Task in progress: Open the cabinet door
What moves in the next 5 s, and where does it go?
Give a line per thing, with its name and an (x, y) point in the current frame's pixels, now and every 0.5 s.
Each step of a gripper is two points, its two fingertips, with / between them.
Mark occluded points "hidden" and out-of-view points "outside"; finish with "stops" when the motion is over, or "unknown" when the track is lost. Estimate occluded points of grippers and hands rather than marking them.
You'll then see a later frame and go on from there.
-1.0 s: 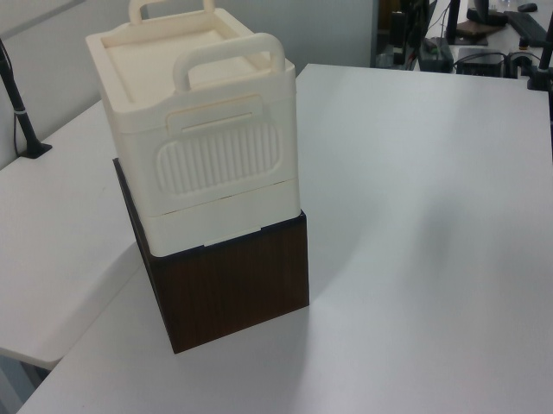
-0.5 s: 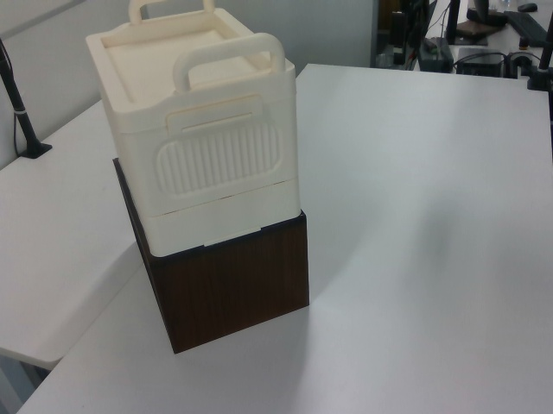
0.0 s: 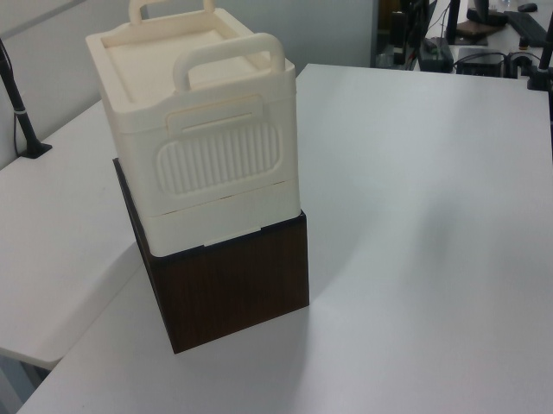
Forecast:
gripper: (415, 48)/(400, 64) (390, 54)/(381, 71) (343, 88)/(347, 108) (313, 109)/(325, 132) (291, 120)/(300, 137) (291, 130)/(294, 135) (300, 129)/(302, 133) (357, 98)/(366, 110) (381, 41)/(394, 57) (343, 49)/(363, 65) (307, 86)/(326, 105)

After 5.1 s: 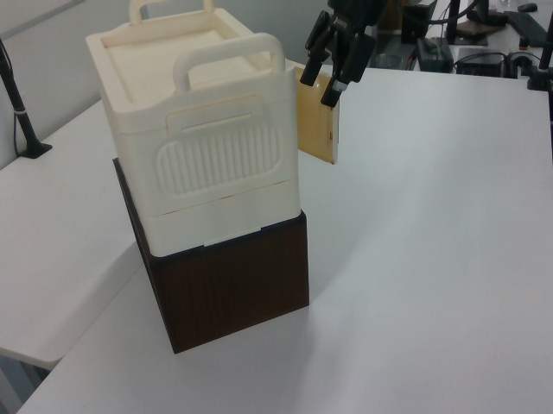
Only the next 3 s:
cream plastic cabinet door: (282, 102) (294, 85) (273, 63) (292, 72) stops
gripper: (307, 85)/(326, 105) (328, 65)/(338, 82) (357, 59)/(365, 75) (374, 64)/(376, 84) (378, 68)/(378, 87) (388, 58)/(384, 75) (396, 51)/(388, 68)

